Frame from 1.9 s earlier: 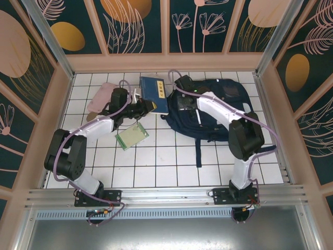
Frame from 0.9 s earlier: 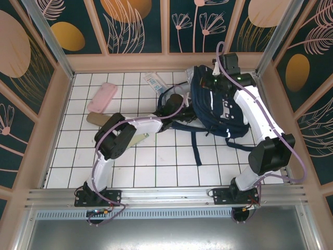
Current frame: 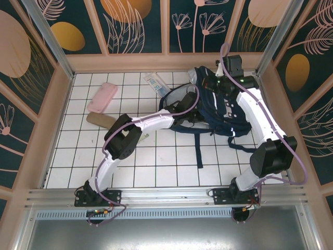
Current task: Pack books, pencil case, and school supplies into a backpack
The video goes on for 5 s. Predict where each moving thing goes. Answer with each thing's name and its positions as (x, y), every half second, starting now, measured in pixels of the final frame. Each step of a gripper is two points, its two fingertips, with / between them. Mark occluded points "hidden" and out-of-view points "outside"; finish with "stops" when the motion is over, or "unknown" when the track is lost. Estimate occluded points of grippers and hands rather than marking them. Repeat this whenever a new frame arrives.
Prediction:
left gripper: (214, 110)/(213, 116) (215, 108)/(214, 116) (198, 113)/(197, 120) (162, 114)/(161, 121) (133, 134)/(130, 141) (128, 141)/(124, 148) (128, 140)/(125, 147) (129, 138)/(126, 146) (131, 141)/(127, 148) (131, 141)/(127, 148) (129, 138)/(127, 145)
right gripper: (204, 82)/(204, 85) (205, 82)/(205, 85) (199, 87)/(199, 91) (175, 93)/(175, 101) (149, 116)/(150, 122) (140, 128)/(141, 134) (143, 129)/(144, 134) (146, 128)/(147, 133) stops

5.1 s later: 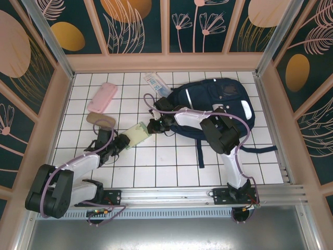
light green notebook: (134, 135) (134, 132) (132, 130) (131, 127) (132, 124) (134, 121) (136, 120) (150, 109) (181, 100) hidden hidden
navy blue backpack: (209, 109) (209, 109) (209, 109) (209, 109) (209, 109) (209, 109) (209, 109) (206, 106) (203, 102) stops
left gripper: (129, 137)/(126, 144) (133, 134)/(131, 138) (131, 134)/(130, 137) (130, 132)/(129, 136) (130, 129)/(129, 132) (132, 126)/(131, 129) (133, 125)/(132, 128) (147, 113)/(146, 116) (178, 104)/(177, 107) (202, 108)/(201, 111) (207, 107)/(206, 113)
right gripper: (148, 127)/(149, 132) (147, 127)/(148, 132) (148, 127)/(149, 132) (151, 126)/(152, 132) (160, 119)/(161, 125) (172, 110)/(174, 116) (176, 110)/(177, 114) (185, 93)/(185, 96) (197, 80)/(197, 83) (201, 77)/(201, 80) (203, 77)/(203, 81)

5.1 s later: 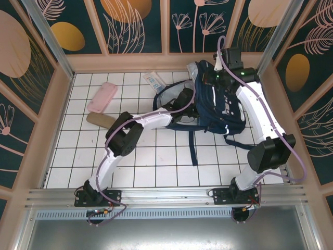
pink pencil case: (102, 97) (102, 97) (102, 97) (102, 97) (102, 97) (102, 97) (102, 97) (102, 97) (108, 99) (118, 106) (122, 112)
navy blue backpack: (203, 101) (202, 103) (202, 103) (202, 104) (203, 105) (203, 106) (203, 109) stops
left gripper: (207, 106)/(206, 113) (192, 107)/(191, 114) (188, 107)/(187, 113) (186, 104)/(185, 111) (184, 102)/(183, 109) (183, 99)/(182, 107) (145, 89)/(145, 96) (115, 86)/(115, 93) (114, 91)/(113, 98) (126, 99)/(124, 107) (127, 103)/(124, 110)
right gripper: (203, 78)/(203, 81) (202, 80)/(202, 83) (201, 81)/(201, 84) (200, 83)/(200, 86) (199, 85)/(199, 88) (198, 87)/(198, 90) (185, 93)/(185, 98) (170, 98)/(170, 105) (157, 100)/(158, 107) (149, 101)/(149, 108) (138, 104)/(139, 110)

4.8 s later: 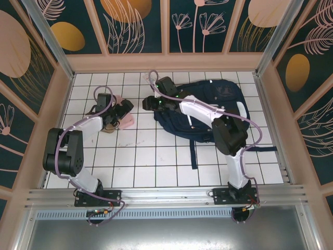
pink pencil case: (122, 112) (122, 112) (123, 112) (123, 112) (123, 110) (123, 108) (125, 106) (122, 106) (122, 103) (131, 102) (137, 102)
left gripper: (132, 104)/(129, 111) (120, 101)/(118, 109) (120, 99)/(118, 107) (121, 102)/(119, 110) (122, 104)/(120, 111) (125, 105)/(122, 112) (126, 106)/(123, 113) (124, 108)/(123, 112) (124, 106)/(123, 109) (132, 106)/(131, 109) (138, 106)/(137, 110)
right gripper: (143, 103)/(144, 109) (130, 107)/(131, 113) (129, 111)/(130, 117) (129, 111)/(130, 117) (129, 111)/(130, 117) (130, 111)/(131, 117) (130, 111)/(131, 117) (131, 113)/(132, 118) (145, 93)/(146, 99) (170, 107)/(171, 114) (171, 110)/(172, 114)

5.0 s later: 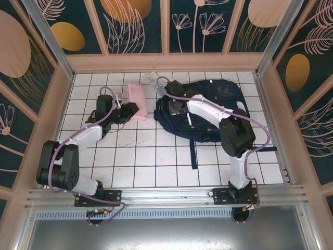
pink pencil case: (137, 102) (164, 102) (180, 106) (188, 112) (192, 114) (191, 115) (190, 115) (190, 115) hidden hidden hidden
clear plastic stationery packet: (157, 85) (157, 85) (157, 85) (157, 85) (157, 85) (157, 85) (156, 87) (152, 94) (146, 108) (139, 122) (137, 128)
left gripper: (138, 106)/(137, 110) (164, 106)/(163, 110) (179, 107)/(177, 112) (188, 109)/(185, 117) (184, 100)/(181, 108) (174, 85)/(171, 92) (165, 78)/(163, 86) (161, 87)/(159, 94) (154, 101)/(151, 108) (146, 114)/(143, 121) (140, 121)/(137, 128)
right gripper: (171, 110)/(172, 114) (188, 93)/(188, 96) (196, 87)/(196, 90) (196, 87)/(196, 90) (196, 88)/(196, 91) (194, 90)/(194, 93) (192, 92)/(192, 95) (189, 94)/(189, 97) (183, 98)/(183, 102) (173, 101)/(173, 107) (161, 112)/(161, 118)

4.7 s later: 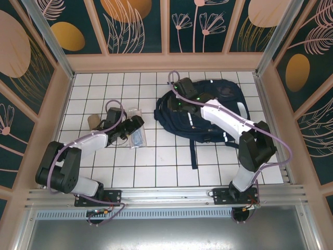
clear plastic stationery packet: (137, 128) (137, 128) (137, 128) (136, 128) (136, 128) (136, 128) (136, 127) (136, 126) (135, 121) (136, 119) (148, 114)
left gripper: (143, 119)/(139, 127) (138, 122)/(135, 129) (135, 123)/(132, 131) (138, 122)/(133, 132) (138, 124)/(133, 133) (135, 124)/(131, 132) (137, 126)/(133, 131) (135, 126)/(134, 129) (134, 122)/(133, 126) (135, 121)/(133, 125) (146, 115)/(145, 119)
right gripper: (169, 103)/(169, 109) (155, 118)/(156, 124) (146, 127)/(146, 133) (144, 127)/(144, 133) (144, 127)/(144, 133) (144, 127)/(144, 133) (143, 126)/(144, 132) (144, 125)/(144, 131) (159, 105)/(160, 112) (168, 106)/(169, 112) (178, 102)/(178, 106)

